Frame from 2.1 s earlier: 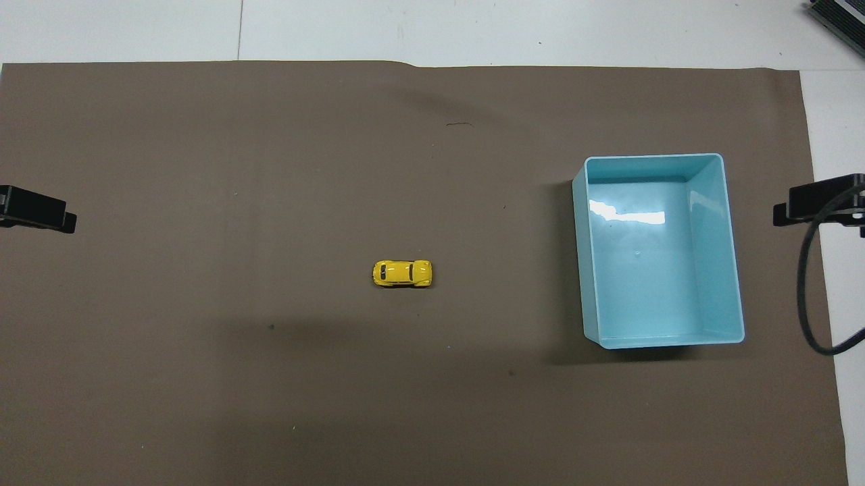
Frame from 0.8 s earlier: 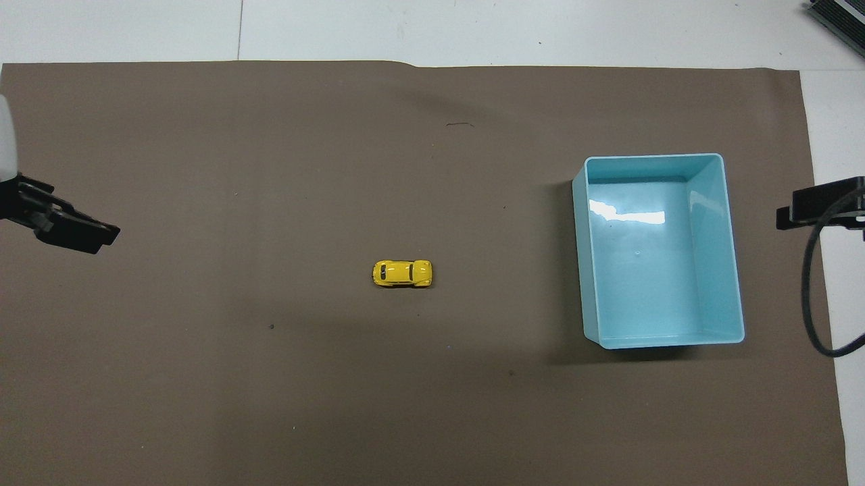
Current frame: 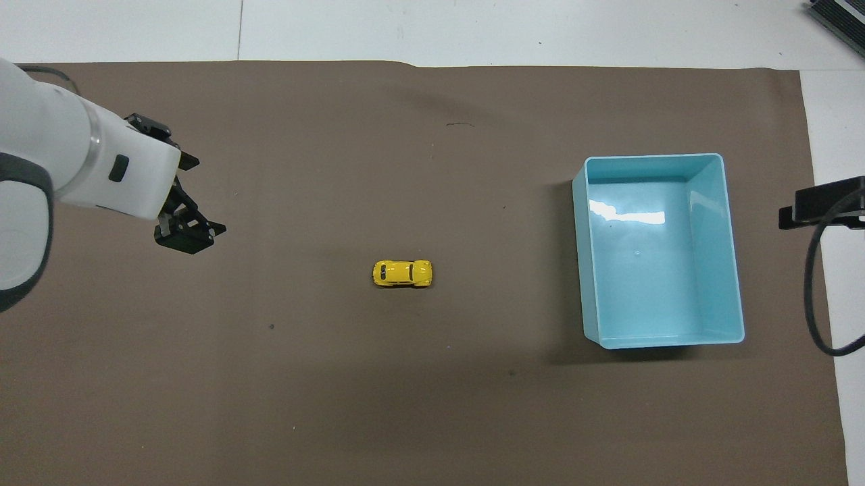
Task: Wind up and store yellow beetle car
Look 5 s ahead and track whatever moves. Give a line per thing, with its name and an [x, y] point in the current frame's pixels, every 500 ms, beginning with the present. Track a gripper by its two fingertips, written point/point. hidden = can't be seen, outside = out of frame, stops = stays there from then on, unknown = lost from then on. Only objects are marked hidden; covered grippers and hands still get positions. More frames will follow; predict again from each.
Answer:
yellow beetle toy car: [403, 274] [403, 274] [403, 274] [403, 274] [403, 274] [403, 274] [402, 274] [375, 264] [340, 258] [309, 254] [285, 251]
robot's left gripper: [214, 227]/[188, 165] [291, 236]/[279, 177] [357, 256]/[352, 203] [392, 286]/[388, 237] [404, 302]/[399, 256] [407, 295]/[401, 257] [404, 285]/[401, 262] [374, 275]/[372, 252] [341, 268]/[340, 246] [307, 263]/[306, 240] [281, 259]/[281, 237]

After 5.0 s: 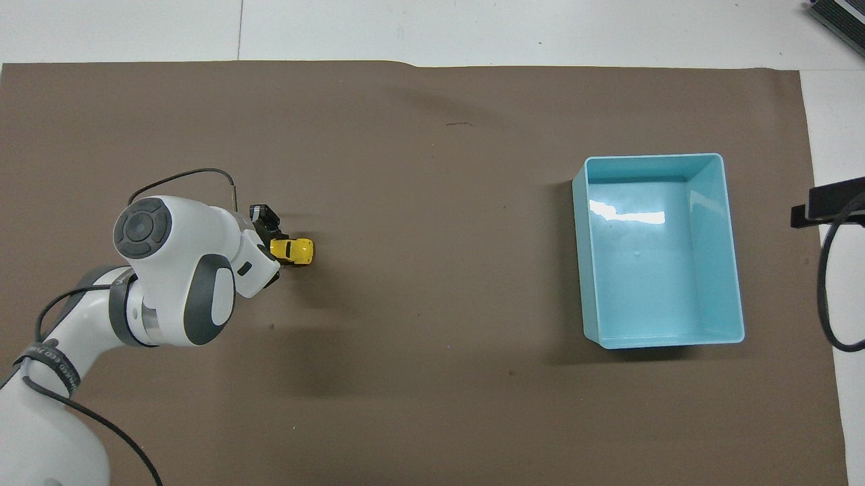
yellow beetle toy car: [285, 251] [291, 251] [406, 261] [534, 270] stops
robot's left gripper: [282, 259]/[282, 237] [271, 267]/[272, 229] [235, 252]/[214, 203] [189, 219]/[135, 193] [128, 214]/[60, 205] [23, 222]/outside [36, 221]/outside [37, 239]/outside [53, 235]/outside stops
robot's right gripper: outside/[799, 218] outside/[799, 218] outside/[799, 218] outside/[794, 219] outside/[791, 231] [851, 241]/[775, 262] [751, 235]/[709, 296] [664, 225]/[652, 292] [604, 235]/[599, 295] [580, 231]/[578, 284] [563, 237]/[561, 286]

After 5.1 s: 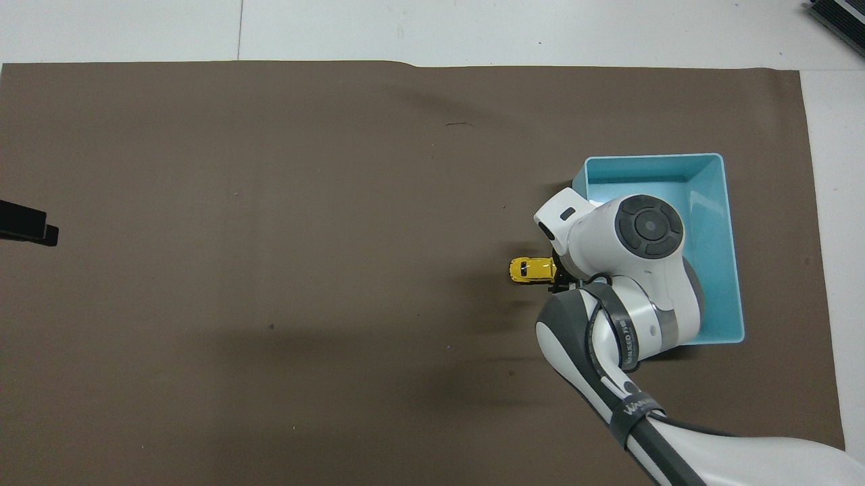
yellow beetle toy car: [539, 270] [539, 270] [536, 264] [525, 248] [548, 242] [610, 239] [663, 249] [653, 261] [642, 270] stops
robot's right gripper: [558, 237]/[556, 286] [535, 247]/[534, 285] [533, 252]/[533, 274] [518, 232]/[518, 256] [540, 228]/[539, 254] [611, 222]/[613, 247] [662, 235]/[664, 259] [648, 246]/[650, 269] [640, 245]/[643, 280] [657, 216]/[659, 268] [678, 200]/[670, 257]

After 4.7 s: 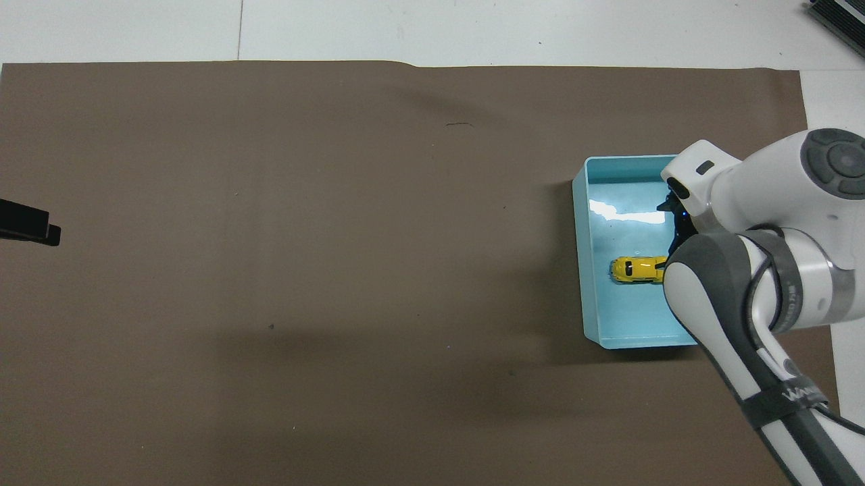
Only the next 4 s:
robot's right gripper: [664, 210]/[662, 263] [697, 200]/[678, 259] [740, 201]/[688, 246] [746, 209]/[682, 215] [803, 232]/[730, 230] [820, 229]/[743, 228] [820, 226]/[743, 225] [837, 224]/[759, 221] [843, 223]/[764, 220]

